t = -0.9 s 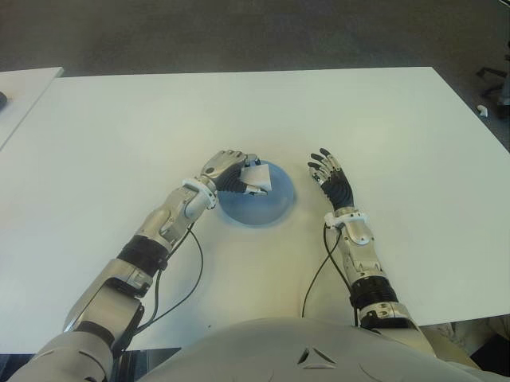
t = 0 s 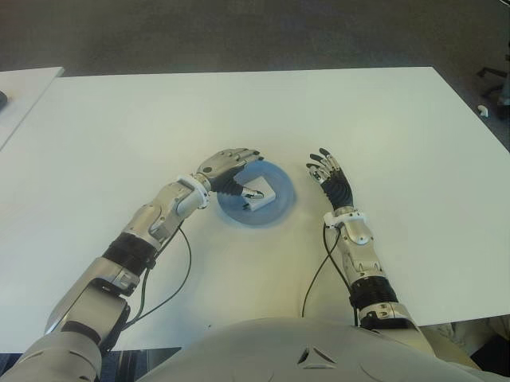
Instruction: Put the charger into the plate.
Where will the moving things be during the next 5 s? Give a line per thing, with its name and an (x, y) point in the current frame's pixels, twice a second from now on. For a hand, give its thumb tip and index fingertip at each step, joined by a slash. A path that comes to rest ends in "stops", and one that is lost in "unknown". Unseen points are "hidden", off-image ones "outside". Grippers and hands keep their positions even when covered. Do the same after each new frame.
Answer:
left robot hand: (262, 196)/(262, 158) (258, 176)/(256, 129) (232, 153)/(217, 109) (210, 147)/(195, 117) (211, 155)/(201, 131) (211, 162)/(204, 141) (209, 163)/(203, 144) (203, 163)/(195, 146) (189, 160)/(180, 146) (186, 160)/(175, 145) (189, 161)/(179, 146)
right robot hand: (310, 169)/(311, 154) (310, 169)/(310, 155) (311, 169)/(313, 153) (312, 167)/(317, 152) (315, 166)/(321, 151) (318, 166)/(325, 150) (319, 165)/(327, 150) (320, 165)/(329, 150) stops

